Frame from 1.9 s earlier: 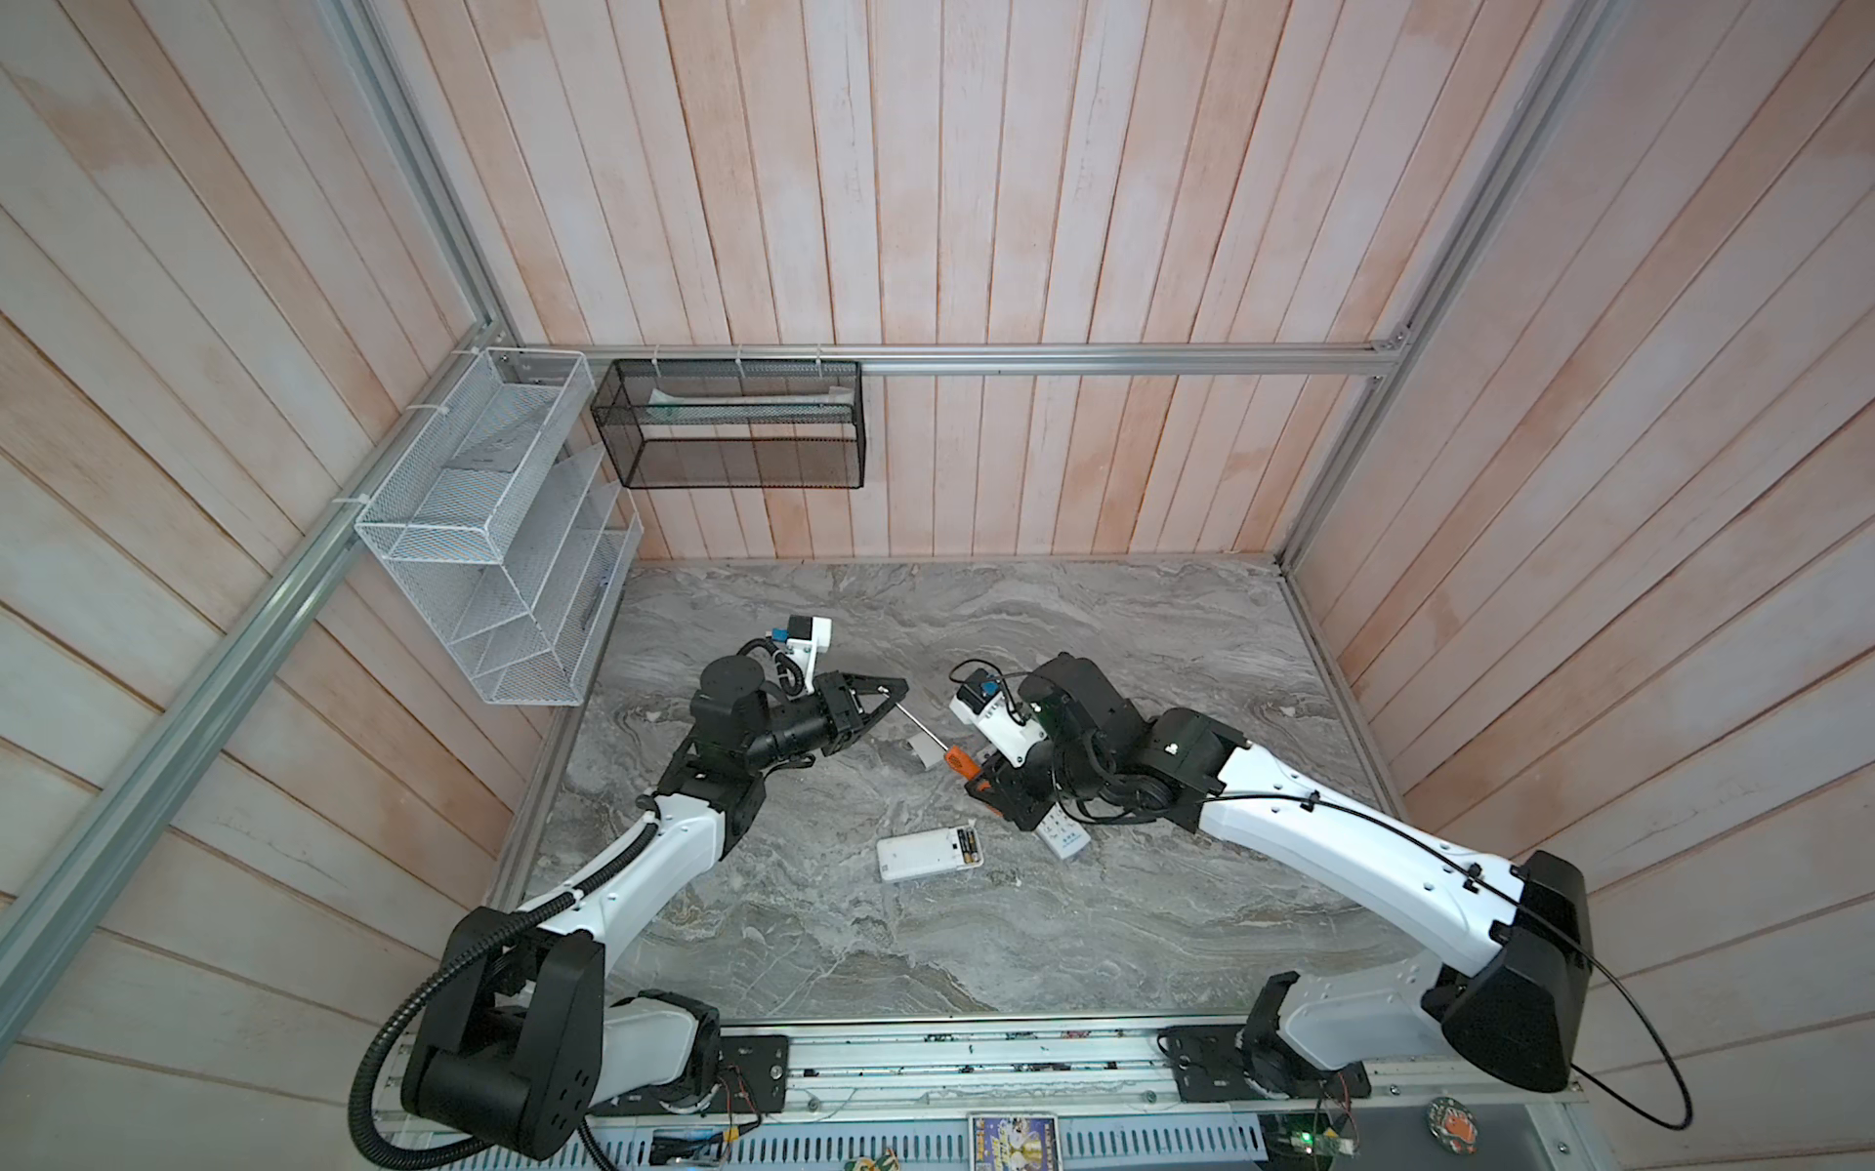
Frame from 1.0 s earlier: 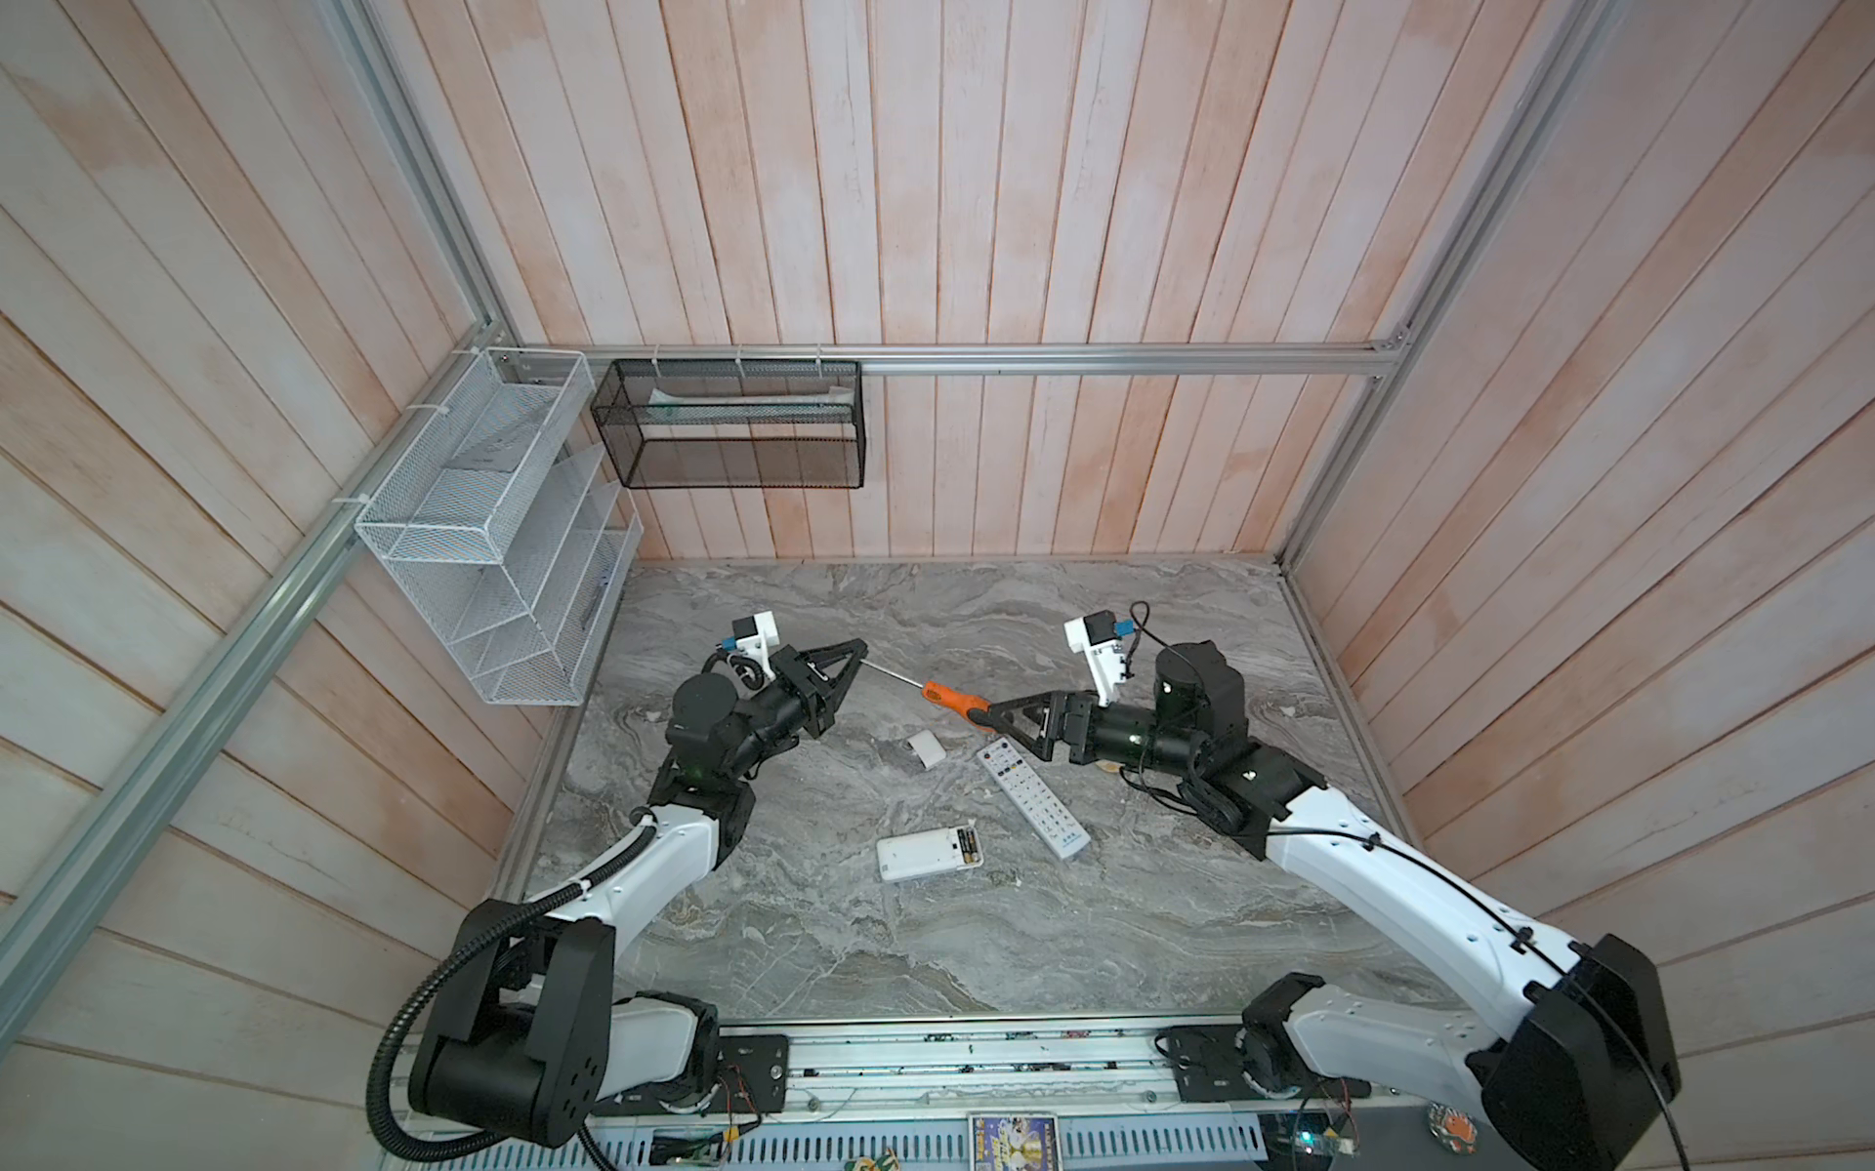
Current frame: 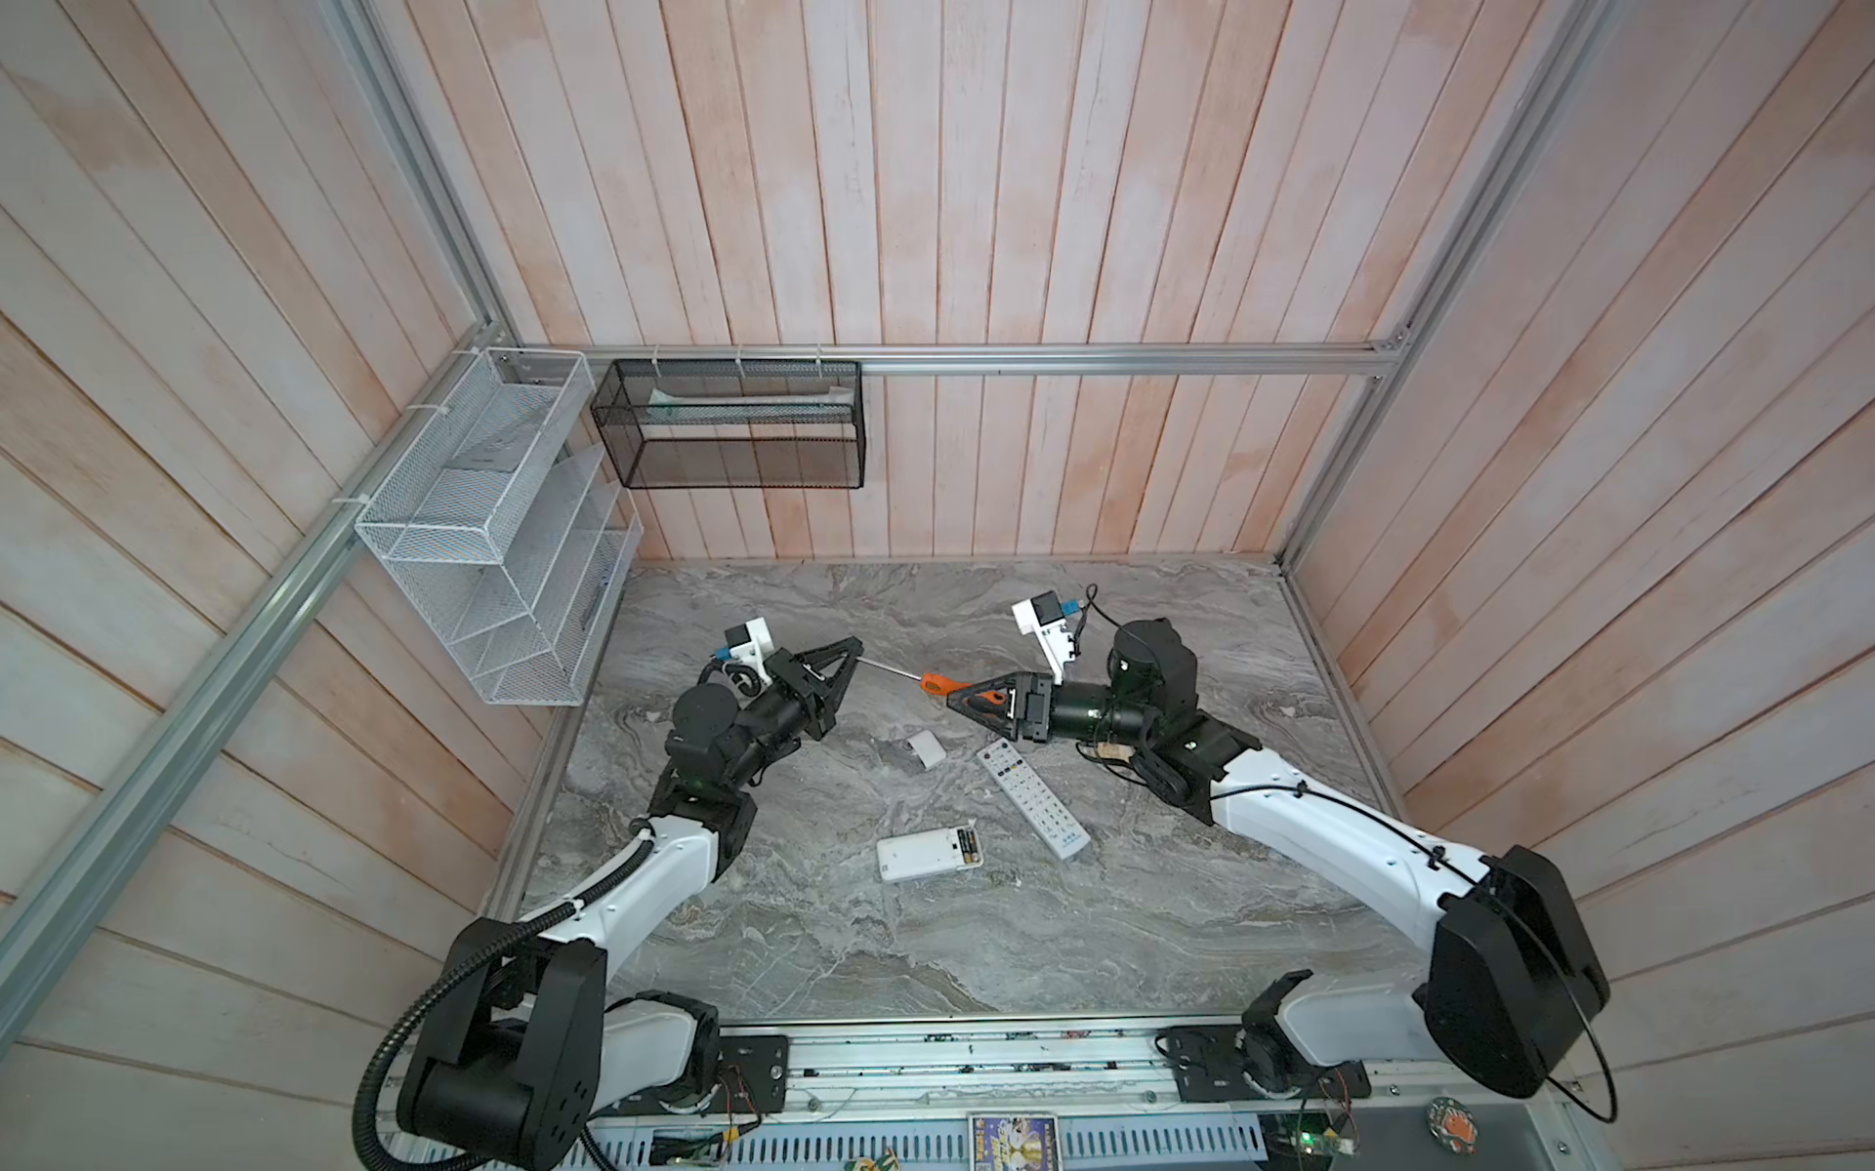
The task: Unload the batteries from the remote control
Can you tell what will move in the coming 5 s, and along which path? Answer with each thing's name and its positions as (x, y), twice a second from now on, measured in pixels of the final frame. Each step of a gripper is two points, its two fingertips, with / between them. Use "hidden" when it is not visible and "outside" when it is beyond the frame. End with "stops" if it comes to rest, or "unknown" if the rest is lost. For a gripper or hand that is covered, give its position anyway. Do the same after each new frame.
orange-handled screwdriver: (934, 682) (937, 685) (937, 688) (967, 683) (1012, 732) (1057, 781) (1061, 797) (1054, 806) (1047, 815) (1046, 831) (1046, 849)
robot's left gripper: (858, 643)/(857, 641) (863, 645)/(862, 643) (863, 645)/(862, 644) (839, 680)/(843, 647) (883, 722)/(935, 735) (888, 811)/(905, 883) (893, 819)/(903, 892) (904, 835)/(910, 881) (909, 845)/(916, 884) (925, 861)/(937, 900) (925, 862)/(937, 900)
robot's right gripper: (949, 700)/(962, 698) (946, 699)/(955, 697) (947, 702)/(952, 701) (989, 687)/(996, 688) (1050, 697)/(1062, 695) (1078, 784)/(1093, 780) (1071, 807)/(1086, 804) (1065, 806)/(1080, 804) (1057, 814)/(1071, 813) (1051, 848)/(1066, 849) (1055, 864)/(1071, 867)

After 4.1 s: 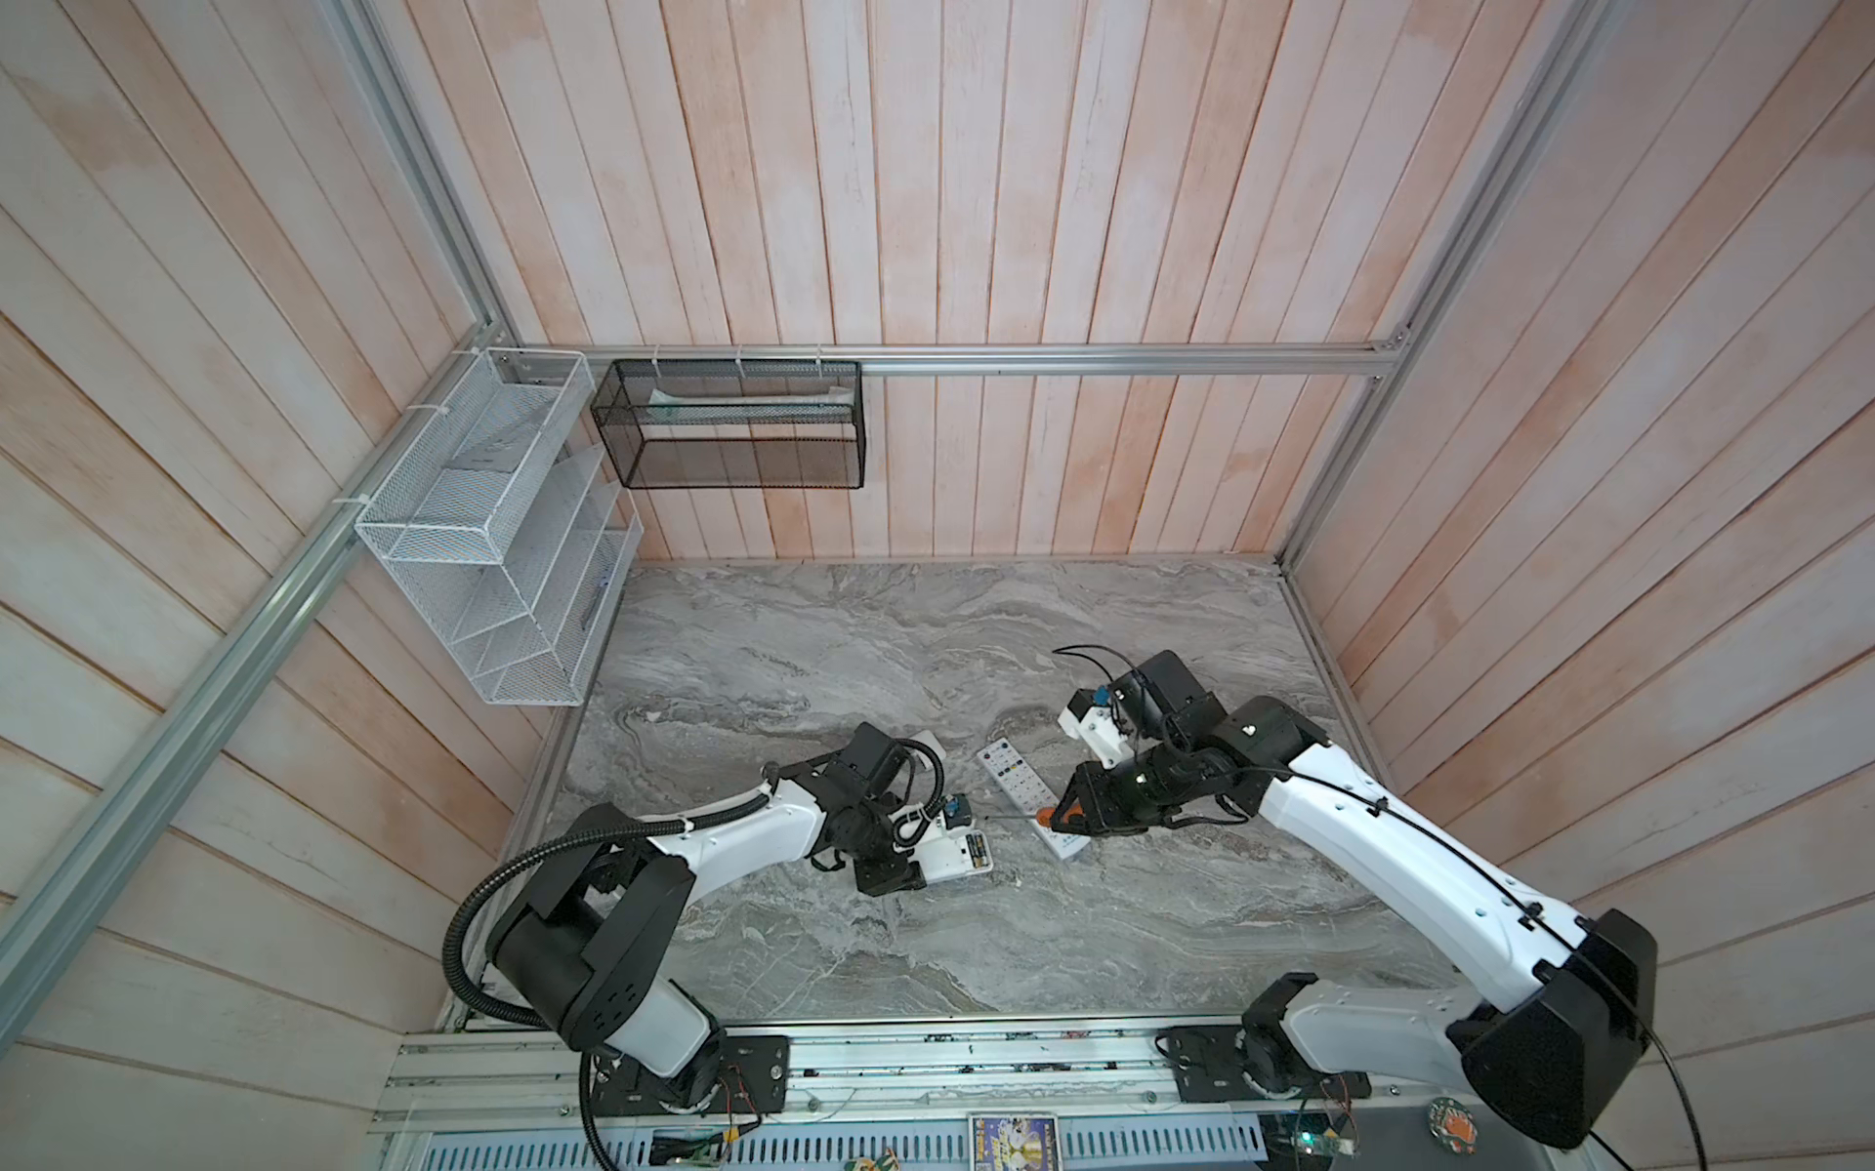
orange-handled screwdriver: (1046, 817) (1046, 835) (1046, 852) (1048, 871) (1055, 884) (1055, 883) (1055, 881) (1055, 879) (1055, 875) stops
robot's right gripper: (1053, 824)/(1068, 823) (1054, 856)/(1069, 858) (1055, 865)/(1071, 867) (1053, 874)/(1069, 875) (1062, 892)/(1078, 894) (1062, 888)/(1077, 890) (1063, 884)/(1079, 887) (1064, 882)/(1080, 884) stops

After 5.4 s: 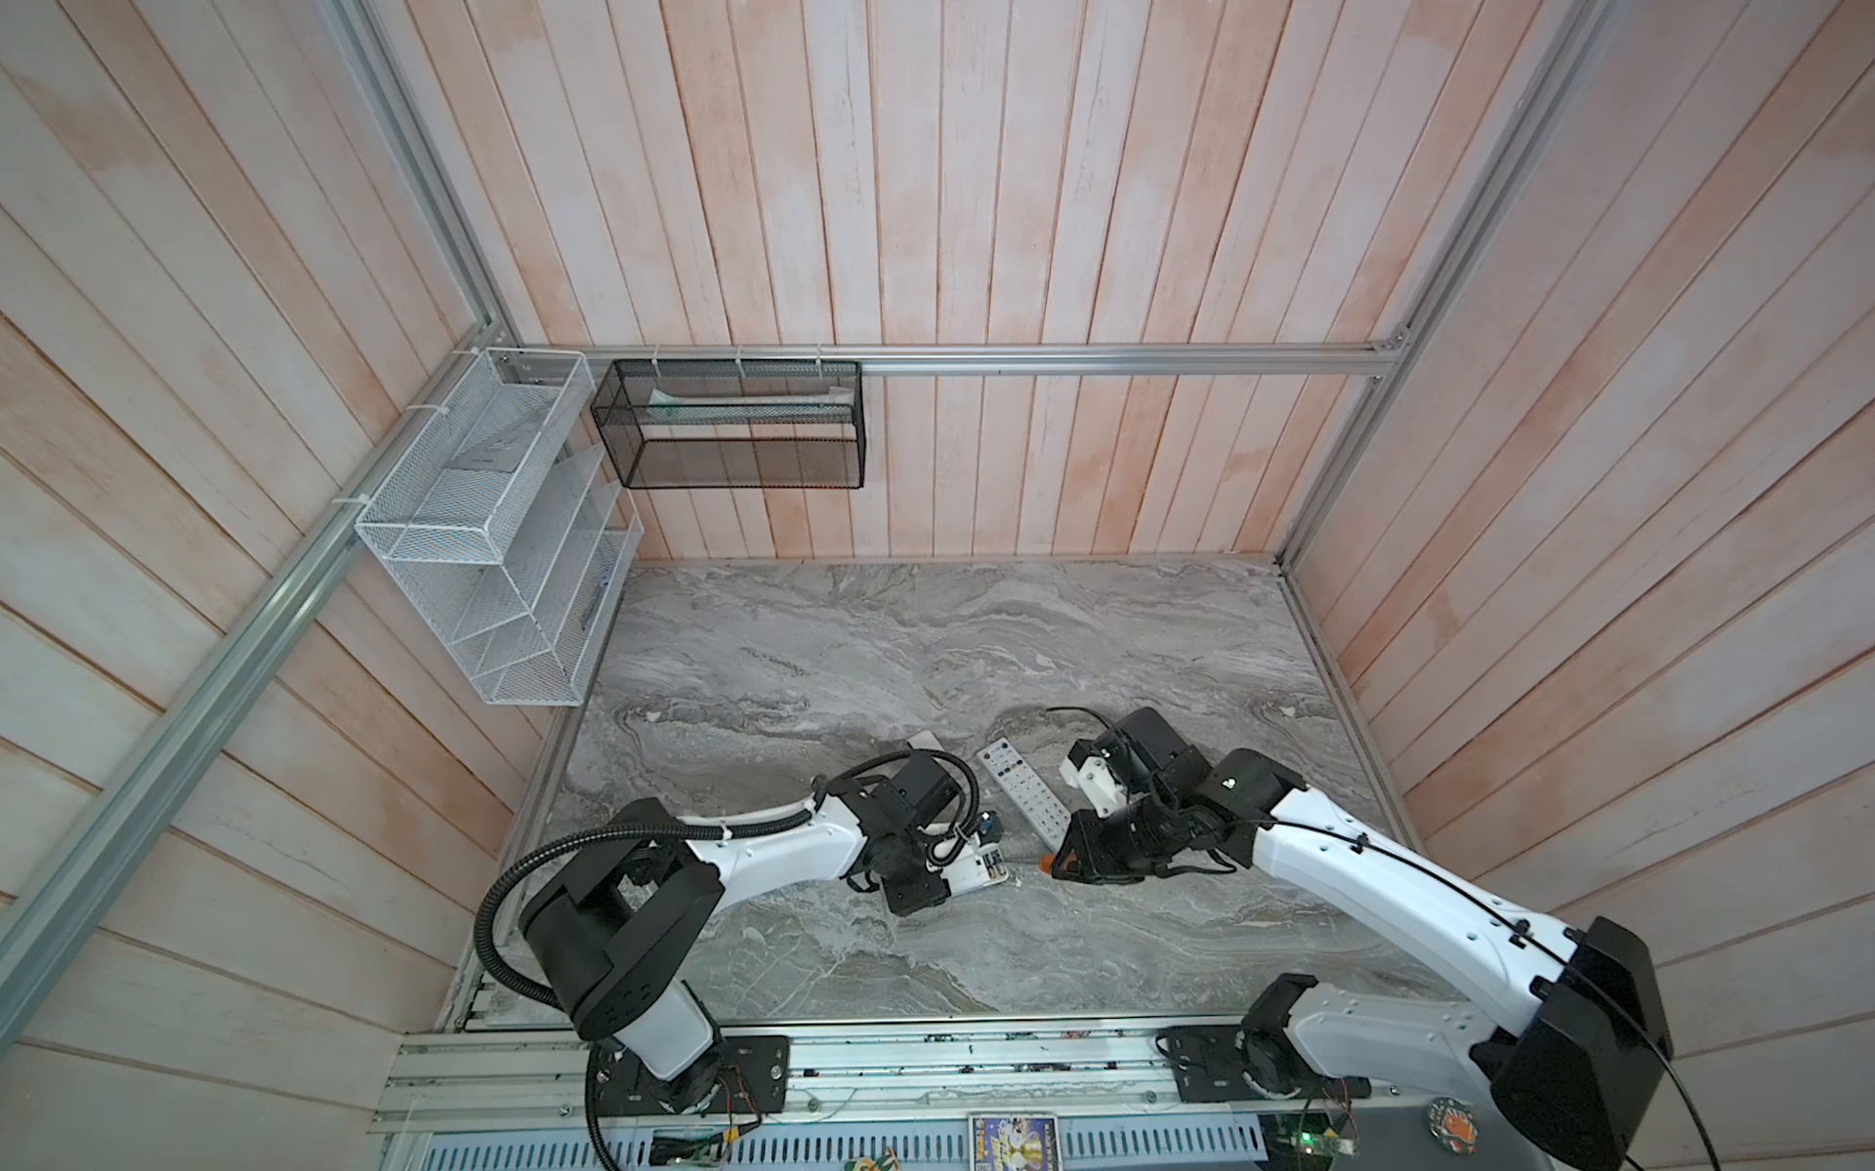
orange-handled screwdriver: (1046, 867) (1040, 864) (1039, 867) (1028, 863) (1004, 858) (1002, 843) (1012, 837) (1007, 859) (1021, 866) (1034, 872) (1025, 841)
white remote with open battery compartment: (955, 872) (955, 872) (955, 872) (939, 870) (909, 868) (899, 852) (902, 855) (915, 867) stops
small black battery: (993, 869) (993, 869) (993, 869) (977, 871) (947, 871) (937, 855) (940, 857) (953, 867) stops
small black battery: (990, 861) (990, 861) (990, 861) (977, 862) (947, 862) (937, 846) (940, 848) (950, 859) stops
robot's left gripper: (926, 862)/(938, 901) (926, 862)/(938, 901) (926, 862)/(938, 901) (908, 856)/(917, 896) (882, 848)/(886, 889) (876, 823)/(878, 865) (877, 827)/(881, 870) (887, 847)/(894, 889) (900, 855)/(907, 895) stops
robot's right gripper: (1055, 871)/(1071, 871) (1047, 875)/(1063, 872) (1047, 884)/(1061, 875) (1030, 879)/(1042, 867) (1015, 872)/(1021, 856) (1014, 859)/(1022, 843) (1023, 852)/(1032, 836) (1020, 875)/(1033, 868) (1033, 898)/(1047, 899) (1044, 878)/(1058, 879) (1036, 847)/(1048, 839)

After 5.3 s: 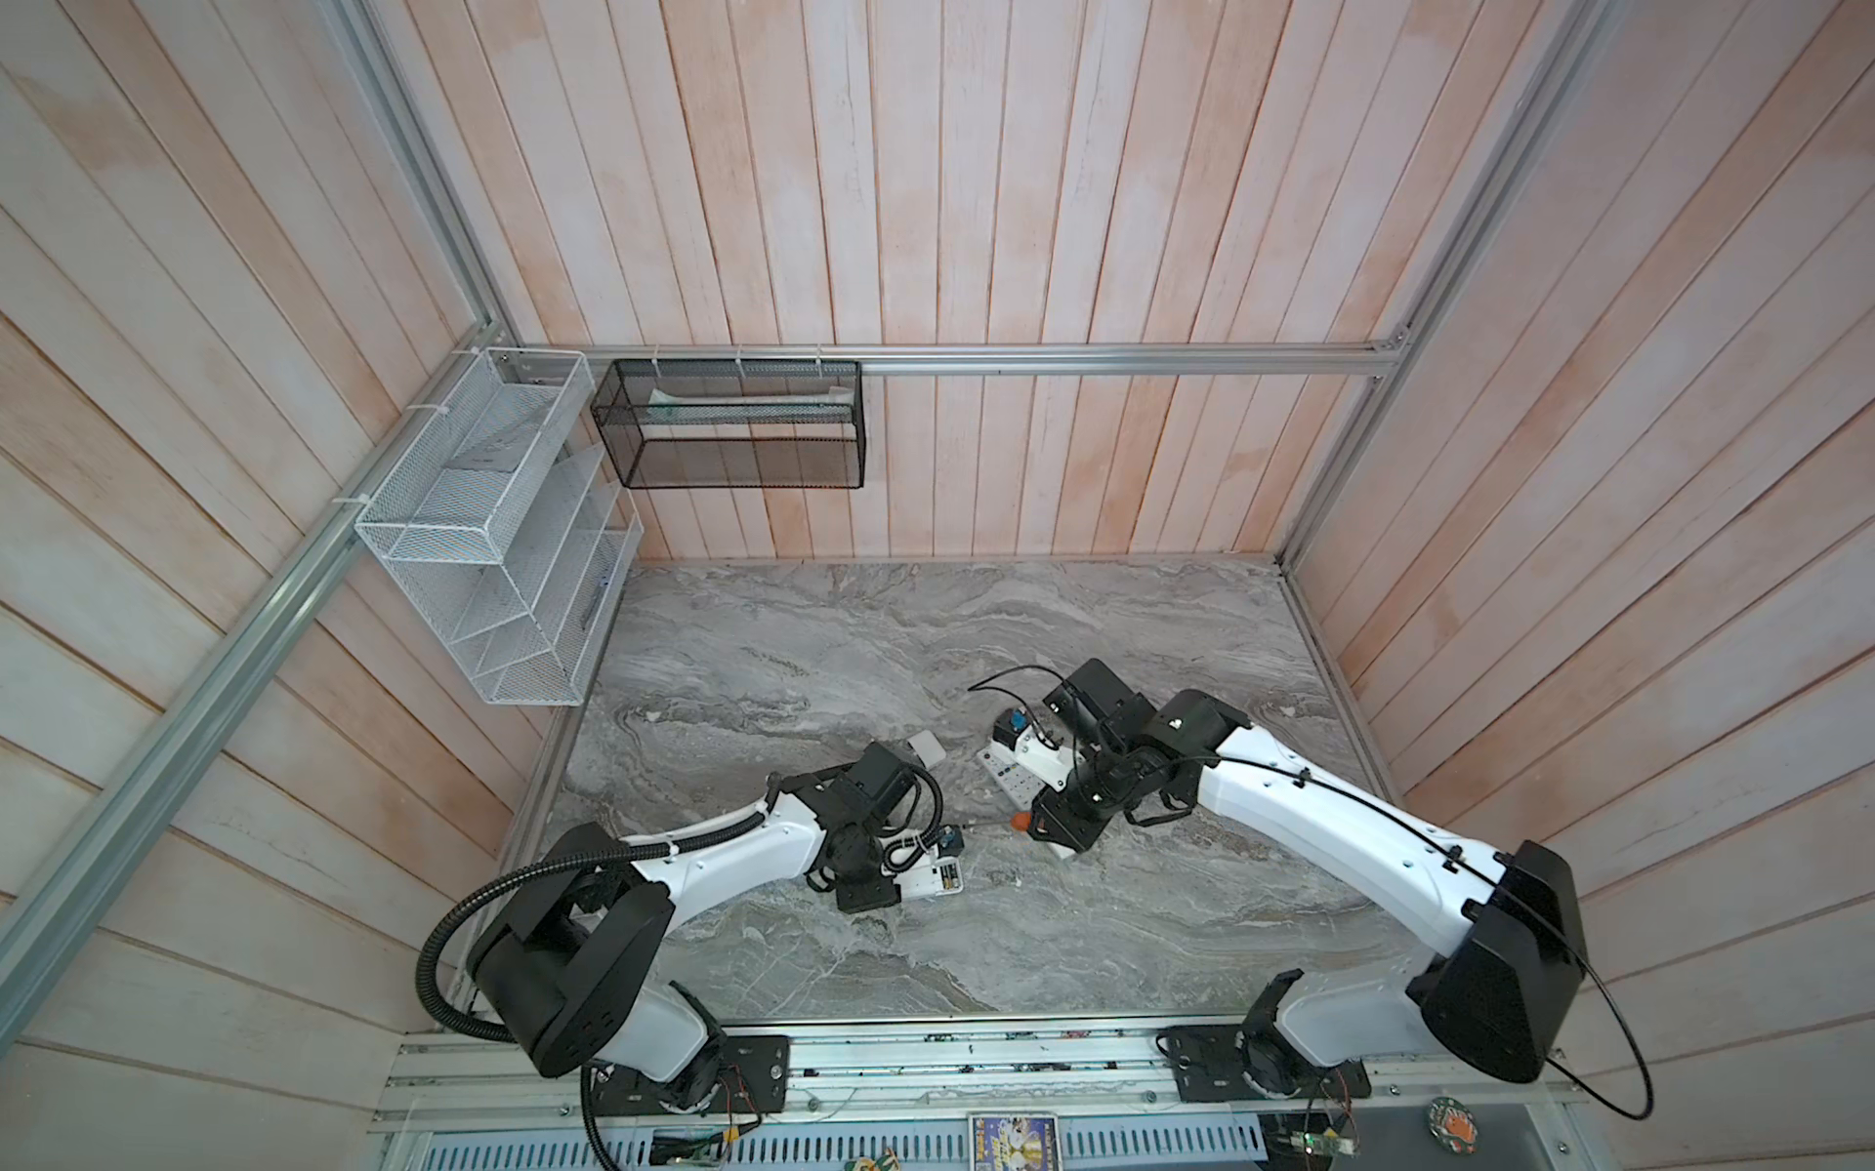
orange-handled screwdriver: (1019, 823) (1017, 843) (1010, 850) (1007, 856) (1005, 857) (1005, 854) (1005, 852) (1003, 855) (1001, 858) (995, 848) (983, 824)
robot's right gripper: (1032, 835)/(1042, 822) (1034, 854)/(1042, 840) (1025, 859)/(1032, 845) (1025, 867)/(1032, 853) (1022, 866)/(1028, 852) (1021, 862)/(1028, 851) (1020, 860)/(1027, 849) (1018, 865)/(1025, 854) (1016, 868)/(1023, 857) (1010, 858)/(1018, 847) (996, 828)/(1005, 817)

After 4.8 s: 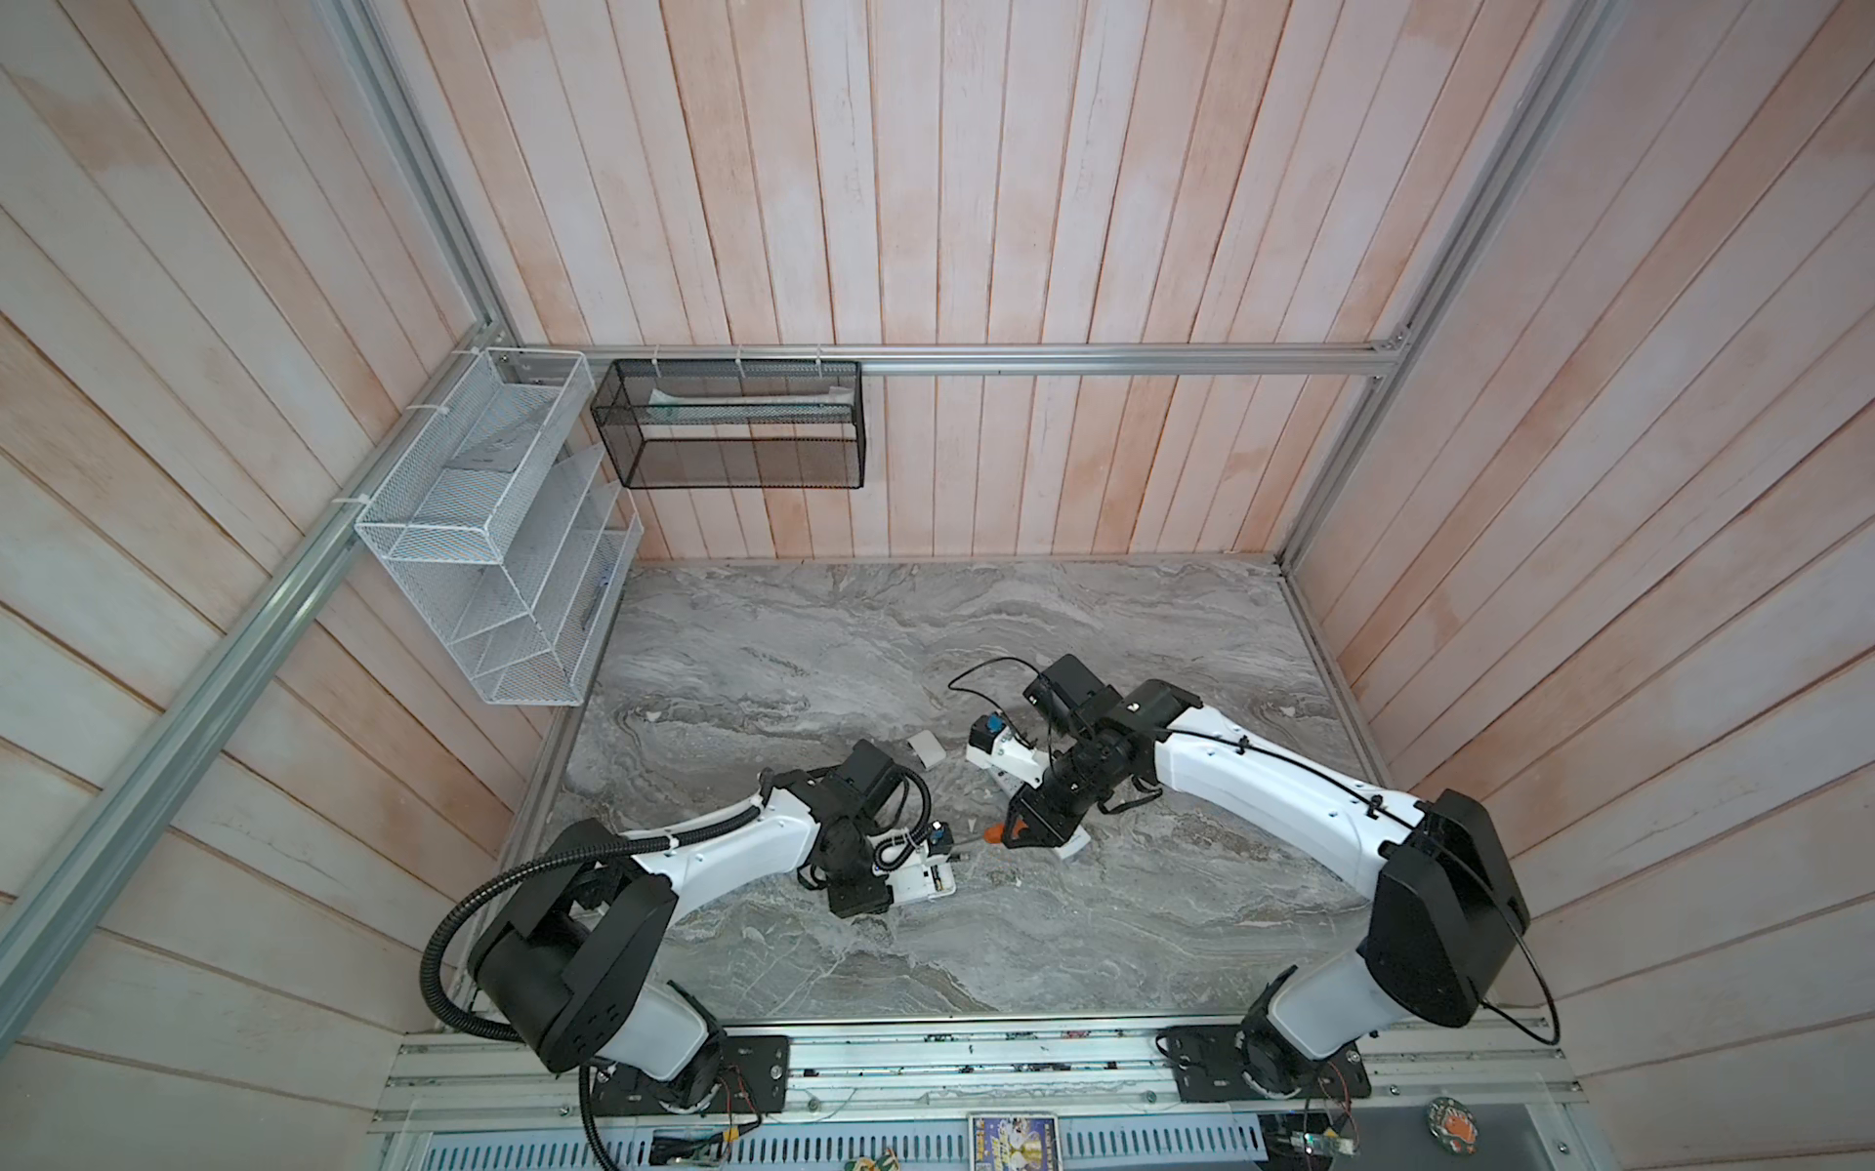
robot's right gripper: (1004, 843)/(1013, 832) (998, 826)/(1006, 815) (1017, 851)/(1025, 839) (1020, 862)/(1026, 850) (1021, 860)/(1026, 850) (1024, 855)/(1029, 843) (1024, 856)/(1029, 844) (1017, 858)/(1022, 846) (1033, 881)/(1036, 868) (1035, 894)/(1037, 881) (1026, 857)/(1029, 844)

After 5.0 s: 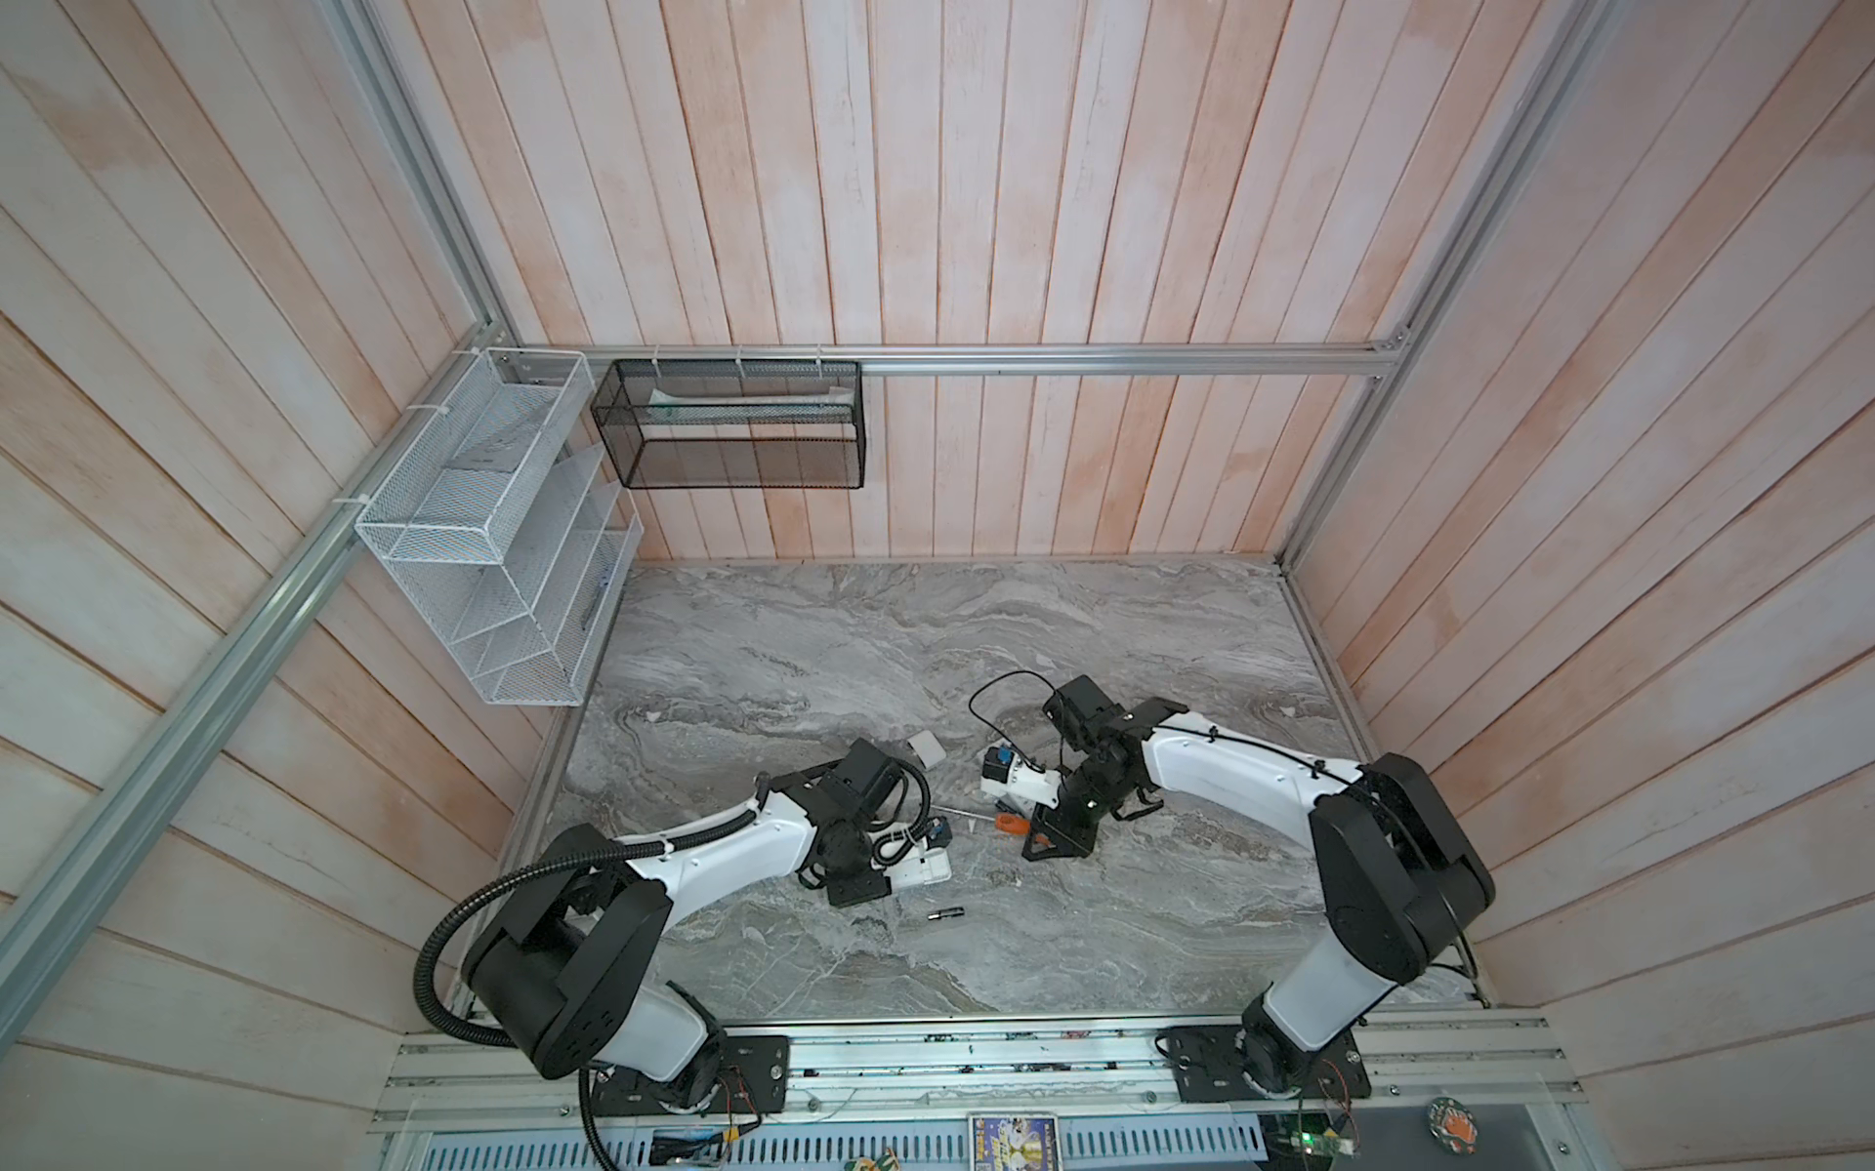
orange-handled screwdriver: (1002, 823) (1009, 773) (1019, 739) (1031, 729) (1022, 789) (1013, 849) (1011, 858) (985, 881) (960, 885) stops
small black battery: (946, 913) (955, 977) (961, 1016) stops
robot's left gripper: (871, 854)/(878, 894) (874, 846)/(881, 886) (876, 844)/(886, 883) (879, 838)/(896, 894) (886, 705)/(942, 755) (892, 744)/(942, 750) (877, 750)/(926, 751) (868, 751)/(916, 748) (861, 751)/(909, 747) (854, 755)/(902, 751) (867, 779)/(911, 765)
robot's right gripper: (1026, 857)/(1029, 844) (1024, 814)/(1032, 804) (1025, 769)/(1035, 762) (1028, 771)/(1039, 766) (1029, 766)/(1039, 761) (1008, 884)/(1020, 879) (1006, 897)/(1019, 893) (991, 892)/(1028, 880) (986, 863)/(1043, 844) (1073, 751)/(1135, 753) (1053, 785)/(1114, 777)

